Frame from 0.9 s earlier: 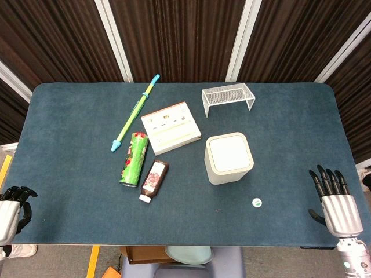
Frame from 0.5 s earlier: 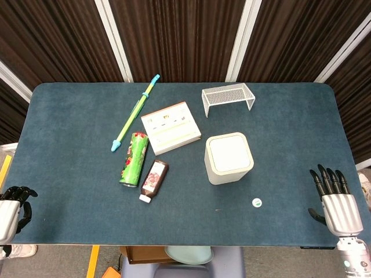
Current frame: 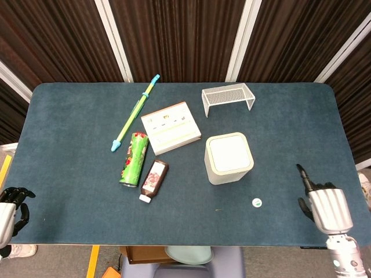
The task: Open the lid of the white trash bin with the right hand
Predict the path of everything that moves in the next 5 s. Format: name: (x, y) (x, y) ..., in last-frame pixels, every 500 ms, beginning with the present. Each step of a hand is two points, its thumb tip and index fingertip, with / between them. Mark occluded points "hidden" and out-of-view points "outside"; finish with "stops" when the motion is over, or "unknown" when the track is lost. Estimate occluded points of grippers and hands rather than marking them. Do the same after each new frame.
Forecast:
right robot hand: (300, 199)/(297, 165) (271, 190)/(260, 162) (244, 186)/(232, 161) (246, 188)/(234, 161) (261, 197)/(248, 164) (269, 206)/(256, 173) (264, 211)/(253, 186) (258, 206)/(251, 192) (262, 210)/(253, 193) (260, 209)/(253, 195) (260, 209)/(254, 197)

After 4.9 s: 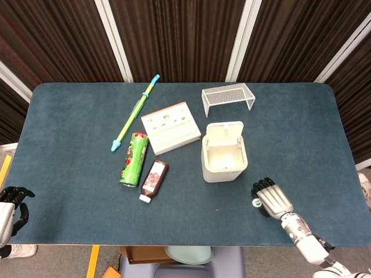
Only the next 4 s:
white and green bottle cap: (257, 203) (258, 204) (262, 197) (267, 183) (251, 169) (238, 159) (219, 157) (209, 157) (209, 157)
right robot hand: (260, 209)/(253, 196) (261, 209)/(255, 198) (265, 202)/(260, 191) (270, 189)/(265, 177) (254, 175)/(249, 162) (241, 165)/(236, 152) (247, 171)/(237, 147) (277, 187)/(270, 153) (311, 199)/(310, 161)

